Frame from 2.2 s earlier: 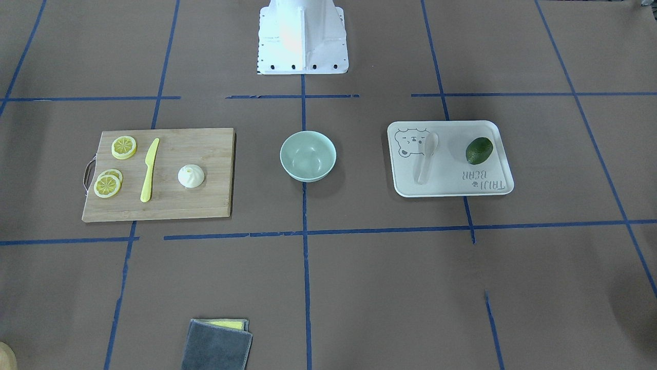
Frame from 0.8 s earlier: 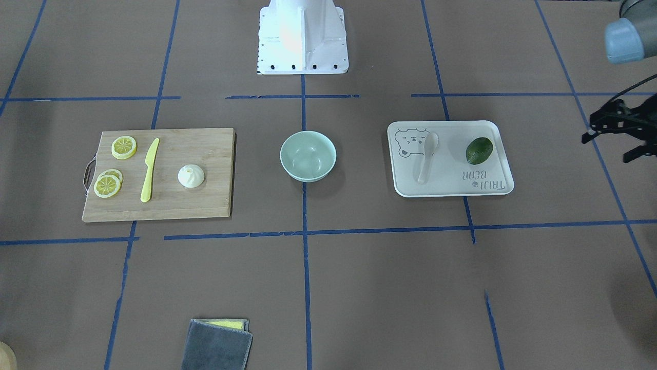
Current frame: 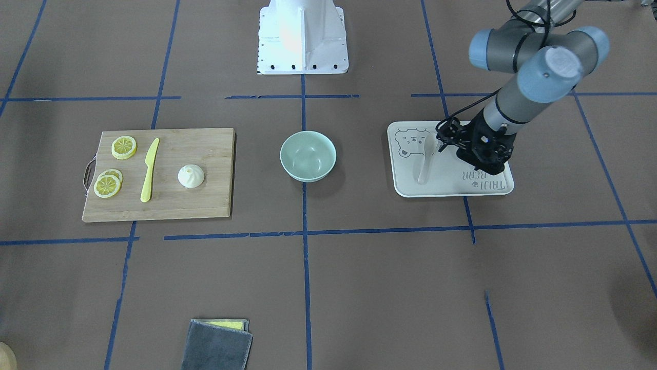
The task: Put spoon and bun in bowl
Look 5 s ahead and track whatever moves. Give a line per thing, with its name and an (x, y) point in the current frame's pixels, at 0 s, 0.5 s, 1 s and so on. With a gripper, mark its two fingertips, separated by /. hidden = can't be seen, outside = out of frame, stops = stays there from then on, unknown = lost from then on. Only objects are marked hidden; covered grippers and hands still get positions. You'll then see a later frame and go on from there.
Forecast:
white spoon: (427, 156) (427, 156) (427, 156) (427, 156) hidden hidden (332, 170) (328, 169) (321, 168) (315, 167) (313, 166)
robot's left gripper: (471, 166)/(438, 150) (444, 167)/(416, 154) (437, 169)/(417, 159) (431, 167)/(419, 161) (422, 163)/(416, 161) (361, 164)/(355, 162) (333, 172)/(326, 172) (330, 173)/(324, 175) (342, 166)/(321, 170) (377, 159)/(343, 162) (439, 167)/(403, 161)
robot's right gripper: outside outside outside outside outside outside outside outside outside (9, 148)/outside (118, 162)/(74, 166)

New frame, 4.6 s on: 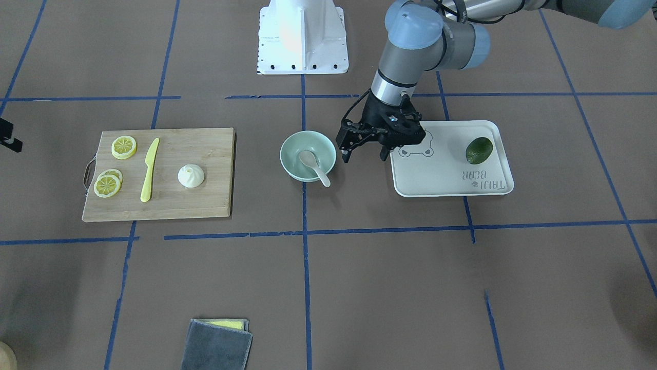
white bun: (191, 176) (191, 176) (191, 176) (191, 176) (191, 176) (191, 176) (193, 176) (204, 174) (243, 162) (283, 151) (301, 147)
robot's left gripper: (393, 162)/(358, 162) (455, 169)/(417, 163) (472, 173)/(434, 165) stops
robot's right gripper: (32, 153)/outside (144, 163)/(102, 166) (195, 172)/(156, 172) (203, 174)/(166, 173) (210, 173)/(174, 173) (209, 179)/(173, 179) (203, 182)/(182, 181) (209, 181)/(197, 181) (255, 168)/(241, 168) (305, 153)/(288, 152) (318, 151)/(284, 149)

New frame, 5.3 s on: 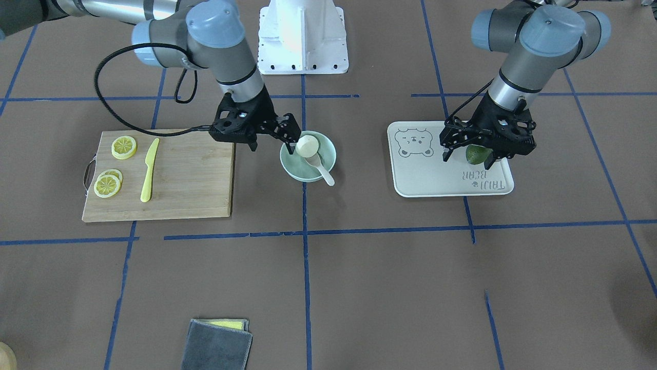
robot's left gripper: (484, 167)/(446, 160) (545, 176)/(504, 166) (652, 182)/(603, 168) outside outside outside outside outside outside outside outside
robot's right gripper: (294, 154)/(259, 151) (171, 157)/(132, 158) (36, 151)/outside outside outside outside outside outside outside outside outside

